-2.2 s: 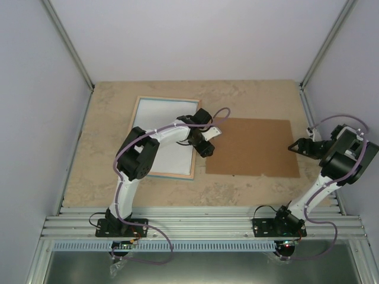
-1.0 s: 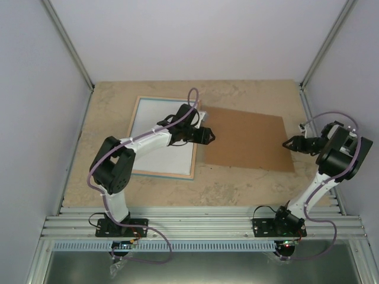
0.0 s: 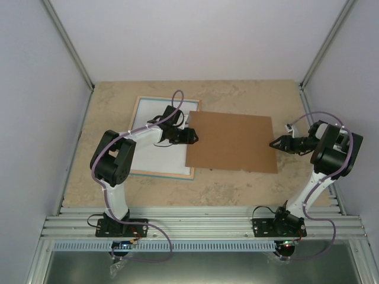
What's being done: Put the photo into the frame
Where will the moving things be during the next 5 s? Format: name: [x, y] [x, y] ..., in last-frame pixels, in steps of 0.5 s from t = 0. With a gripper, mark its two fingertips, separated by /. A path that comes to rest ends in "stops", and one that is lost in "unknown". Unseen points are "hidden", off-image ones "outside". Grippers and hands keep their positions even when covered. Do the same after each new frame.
brown backing board: [231, 141] [231, 141] [234, 136] [240, 129] [236, 120] [231, 114] [226, 108] [222, 125] [223, 132] stops
robot's left gripper: [187, 140]/[198, 139] [185, 141]/[195, 140] [190, 140]/[195, 139] [205, 115]/[205, 115] [192, 102]/[192, 102] [190, 102]/[190, 101] [187, 102]/[188, 102] [159, 94]/[166, 80] [125, 102]/[142, 95] [162, 125]/[172, 119] [175, 126]/[181, 121]
robot's right gripper: [270, 145]/[275, 147] [270, 145]/[275, 148] [270, 145]/[276, 148] [267, 136]/[274, 137] [247, 124]/[261, 107] [220, 148]/[227, 131] [229, 129]/[229, 129] [232, 110]/[232, 110] [235, 110]/[237, 106] [241, 135]/[247, 127] [241, 137]/[248, 126]

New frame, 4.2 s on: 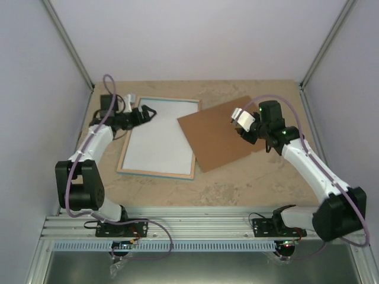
brown backing board: [224, 132] [224, 132] [224, 132] [226, 131] [228, 122] [226, 111] [226, 111] [224, 104] [222, 103] [224, 104] [223, 108]
robot's left gripper: [142, 119]/[156, 113] [170, 128]/[177, 122] [178, 128]/[184, 122] [188, 129]/[191, 126] [188, 111]/[188, 111] [181, 103]/[181, 103] [181, 107]/[181, 106] [153, 100]/[157, 86] [100, 117]/[115, 109] [114, 133]/[126, 131] [134, 136]/[144, 136]
robot's right gripper: [236, 129]/[241, 121] [242, 136]/[249, 126] [239, 139]/[248, 126] [240, 140]/[250, 124] [240, 139]/[249, 119] [234, 155]/[239, 134] [231, 130]/[232, 128] [236, 117]/[236, 117] [238, 111]/[239, 110] [242, 102]/[243, 102] [252, 96]/[253, 95]

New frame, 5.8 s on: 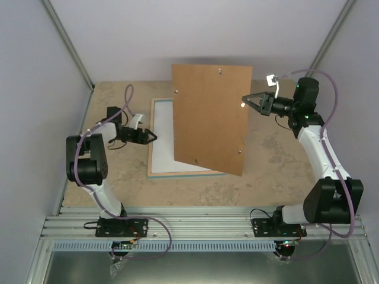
brown backing board: [210, 118] [199, 122] [194, 124] [192, 127] [189, 130] [186, 133] [184, 135] [182, 137] [180, 138] [180, 139] [188, 142]
robot's left gripper: [147, 136]/[157, 138] [154, 116]/[161, 117] [158, 112]/[161, 111] [148, 114]/[154, 111] [142, 126]/[149, 123] [142, 129]/[149, 126] [143, 130]/[149, 127] [143, 130]/[150, 127] [142, 129]/[150, 127] [140, 128]/[149, 126] [156, 126]/[162, 127]
robot's right gripper: [244, 98]/[244, 98] [232, 97]/[232, 97] [227, 99]/[227, 99] [222, 105]/[222, 105] [219, 108]/[219, 108] [215, 113]/[215, 113] [210, 114]/[212, 117] [206, 116]/[211, 119] [203, 118]/[209, 120] [208, 110]/[219, 109] [216, 117]/[224, 113]

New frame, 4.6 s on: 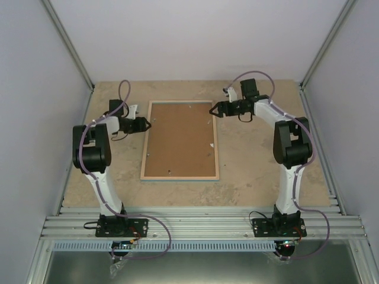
brown backing board: [180, 139] [191, 143] [202, 147] [202, 147] [202, 148] [201, 148] [201, 147] [201, 147] [199, 148] stops
wooden picture frame with photo: [180, 140] [191, 144] [202, 148] [202, 148] [202, 148] [201, 148] [201, 148] [201, 148] [199, 148] stops
robot's left gripper: [142, 127]/[151, 126] [158, 127]/[163, 128] [164, 133]/[173, 137] [158, 148]/[166, 152] [164, 153]/[169, 154] [164, 152]/[167, 153] [164, 151]/[167, 152] [164, 151]/[167, 151] [159, 150]/[162, 150] [156, 151]/[160, 151] [158, 134]/[165, 135]
robot's right gripper: [210, 112]/[220, 111] [223, 121]/[230, 117] [209, 143]/[215, 133] [187, 159]/[188, 147] [175, 163]/[176, 154] [170, 163]/[171, 155] [168, 157]/[168, 154] [169, 156]/[171, 151] [169, 159]/[170, 153] stops

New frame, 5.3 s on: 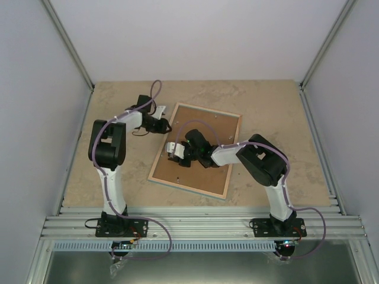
robot's left gripper: [166, 130]/[171, 130] [166, 129]/[168, 129] [165, 129]/[168, 129] [164, 129]/[166, 129] [164, 129]/[166, 129] [164, 129]/[166, 129] [164, 134]/[167, 134] [156, 144]/[164, 145] [161, 146]/[164, 146] stops
robot's right gripper: [170, 160]/[170, 153] [169, 159]/[170, 152] [162, 161]/[163, 153] [159, 157]/[160, 155] [160, 154]/[161, 153] [163, 156]/[166, 149] [184, 154]/[187, 145] [180, 133]/[183, 124] [182, 134]/[184, 130] [174, 127]/[175, 125] [172, 129]/[173, 127]

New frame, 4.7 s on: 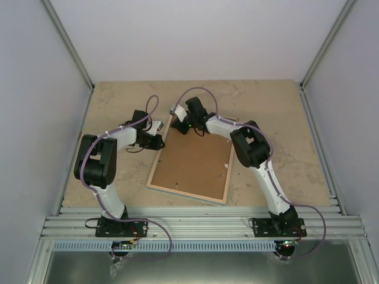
robot's right gripper: [171, 127]/[172, 125] [173, 133]/[175, 129] [173, 133]/[176, 126] [173, 129]/[173, 128] [173, 130]/[174, 128] [175, 133]/[178, 126] [212, 113]/[221, 103] [215, 124]/[224, 117] stops

